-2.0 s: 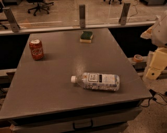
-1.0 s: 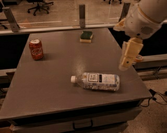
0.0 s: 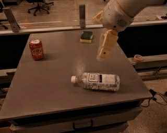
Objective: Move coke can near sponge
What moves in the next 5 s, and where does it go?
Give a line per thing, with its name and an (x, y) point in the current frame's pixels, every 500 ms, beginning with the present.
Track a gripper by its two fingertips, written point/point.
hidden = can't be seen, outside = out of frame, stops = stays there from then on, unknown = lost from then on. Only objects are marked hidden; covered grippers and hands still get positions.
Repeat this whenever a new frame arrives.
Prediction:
red coke can: (37, 50) (37, 50) (37, 50) (37, 50) (37, 50) (37, 50) (37, 50) (37, 50) (36, 49) (38, 46) (42, 40)
robot gripper with yellow fingers: (100, 60)/(99, 55) (81, 58)/(81, 53) (62, 55)/(63, 50) (47, 54)/(49, 48) (38, 53)/(42, 47) (32, 54)/(37, 46) (30, 55)/(36, 47) (31, 54)/(36, 46) (31, 51)/(36, 45) (33, 47)/(37, 41) (37, 41)/(41, 35)

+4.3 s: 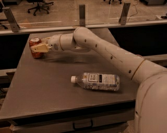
red coke can: (36, 48) (41, 42) (45, 37) (51, 32) (69, 28) (86, 25) (102, 23) (104, 29) (102, 34) (96, 35) (92, 37)
robot gripper with yellow fingers: (32, 49)/(35, 43) (36, 43)/(40, 37) (40, 37)/(44, 31) (46, 33)/(50, 27) (64, 29)/(69, 23) (81, 25)/(87, 20) (97, 24)/(103, 19) (99, 29)/(105, 25) (97, 33)/(103, 29) (92, 35)/(98, 30) (87, 36)/(94, 32)

